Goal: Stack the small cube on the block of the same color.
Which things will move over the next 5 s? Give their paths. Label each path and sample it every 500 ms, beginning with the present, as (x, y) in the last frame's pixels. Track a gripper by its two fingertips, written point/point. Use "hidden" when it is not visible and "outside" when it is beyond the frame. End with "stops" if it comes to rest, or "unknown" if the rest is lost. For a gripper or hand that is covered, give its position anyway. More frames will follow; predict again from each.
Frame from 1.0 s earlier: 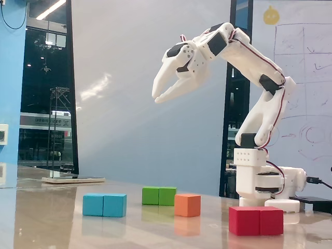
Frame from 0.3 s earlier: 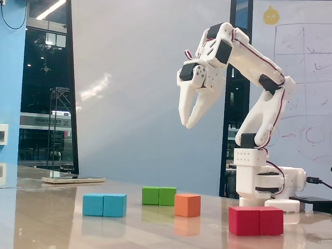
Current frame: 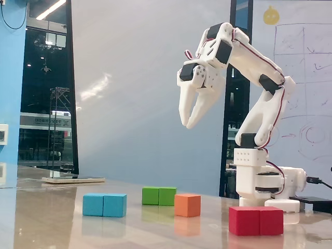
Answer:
gripper: (186, 127)/(186, 127) (187, 127)/(187, 127) (198, 140)/(198, 140) (187, 136)/(187, 136) (194, 147)/(194, 147) (233, 149)/(233, 149) (186, 148)/(186, 148) (225, 150)/(225, 150) (187, 148)/(187, 148) (192, 141)/(192, 141) (186, 167)/(186, 167)

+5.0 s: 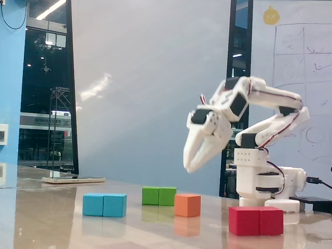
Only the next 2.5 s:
gripper: (186, 167)/(186, 167) (201, 187)/(201, 187) (203, 190)/(203, 190) stops

